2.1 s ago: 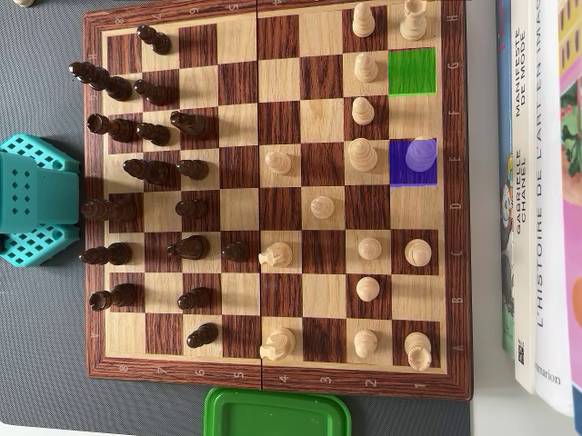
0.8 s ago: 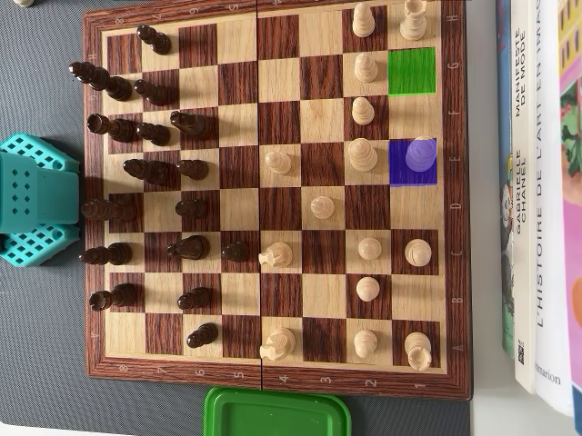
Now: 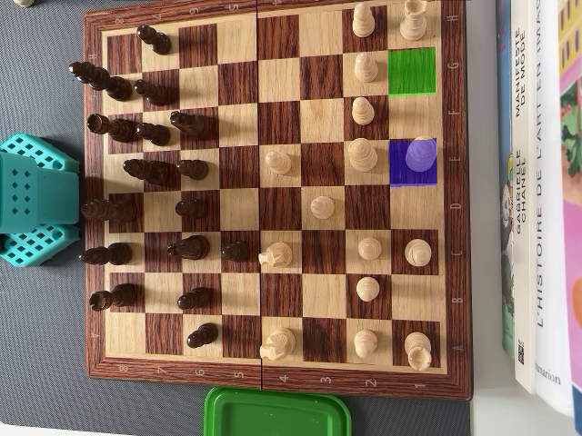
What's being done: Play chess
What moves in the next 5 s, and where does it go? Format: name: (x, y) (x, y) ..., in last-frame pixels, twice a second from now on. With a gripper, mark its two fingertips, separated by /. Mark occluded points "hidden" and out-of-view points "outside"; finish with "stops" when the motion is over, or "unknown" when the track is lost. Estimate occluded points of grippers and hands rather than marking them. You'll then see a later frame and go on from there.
gripper: outside outside outside outside outside outside (117, 181)/(115, 177) (159, 186)/(167, 184) (267, 194)/(281, 192) (348, 155)/(363, 151) (367, 164)/(382, 161)

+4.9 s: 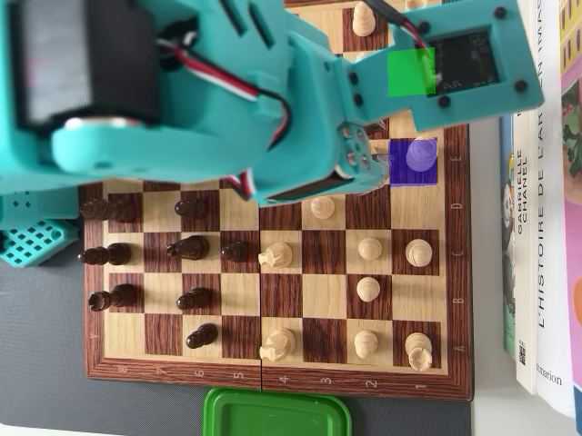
gripper: (360, 164)/(374, 161) (383, 163)/(398, 160) (395, 164)/(425, 158) (397, 156)/(427, 149) (404, 164)/(433, 159) (411, 166)/(440, 160) (411, 166)/(440, 160) (411, 166)/(440, 160) (406, 169)/(434, 164) (407, 168)/(417, 167) (408, 174)/(417, 172)

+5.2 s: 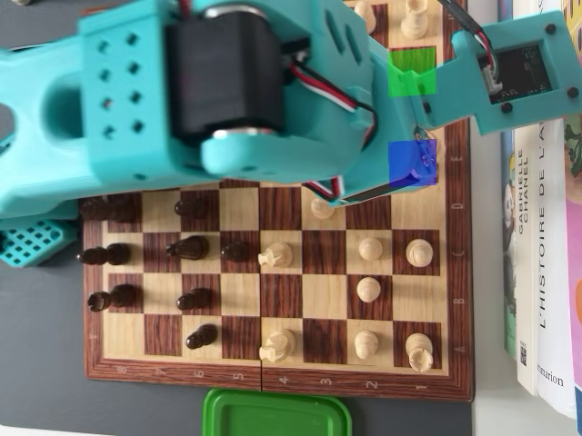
white king: (424, 147) (406, 124) (394, 70) (399, 40) (406, 44) (409, 52) (410, 60) (411, 60) (412, 60) stops
gripper: (405, 171)/(414, 169) (391, 151)/(400, 148) (380, 89)/(389, 84) (375, 69)/(383, 65) (390, 69)/(398, 65) (391, 73)/(399, 69) (394, 83)/(402, 79) (394, 86)/(402, 82) (395, 86)/(403, 81) (397, 83)/(417, 73) (397, 85)/(421, 72)

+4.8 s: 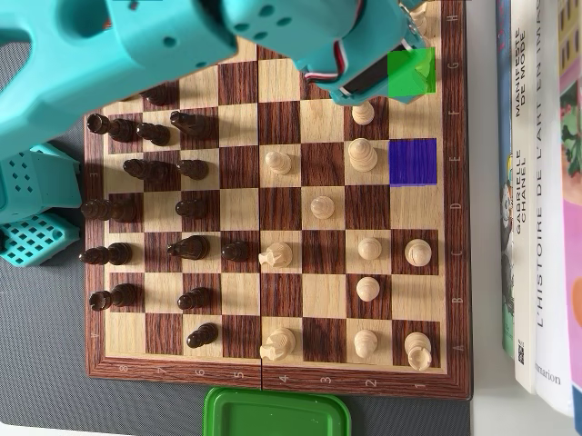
gripper: (397, 84)/(421, 72) (386, 82)/(411, 69) (370, 71)/(397, 54) (354, 4)/outside (368, 4)/outside (387, 7)/outside (400, 22)/(425, 4) (400, 21)/(425, 3) (396, 26)/(420, 9) (401, 22)/(425, 5) (408, 18)/(432, 0)

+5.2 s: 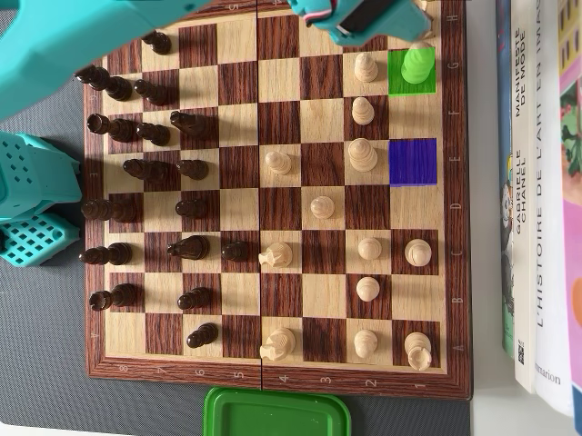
white rook: (416, 18) (418, 17) (413, 11) (408, 5) hidden hidden (362, 33) (375, 83) (394, 93) (408, 101) (411, 108)
gripper: (406, 25)/(430, 8) (410, 24)/(433, 8) (409, 24)/(418, 17) (405, 13)/(414, 7) outside outside (343, 44)/(352, 37) (356, 110)/(366, 105) (387, 113)/(397, 109) (399, 118)/(408, 114) (405, 122)/(415, 118)

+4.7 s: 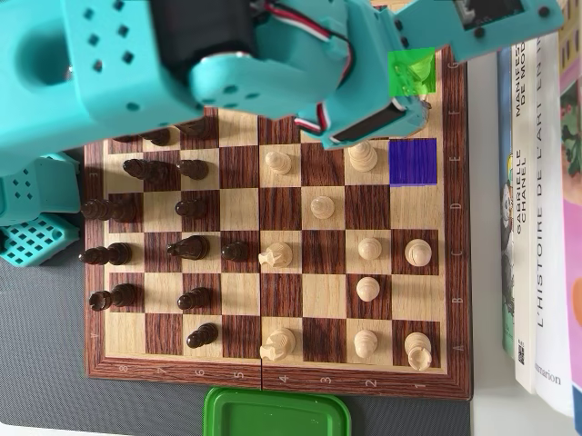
gripper: (407, 119)/(416, 115) (404, 123)/(413, 120) (404, 123)/(413, 120) (404, 124)/(427, 116) (407, 124)/(431, 114) (405, 114)/(431, 103) (346, 138)/(370, 128) (282, 204)/(303, 201) (294, 206)/(305, 200) (225, 158)/(202, 143) outside

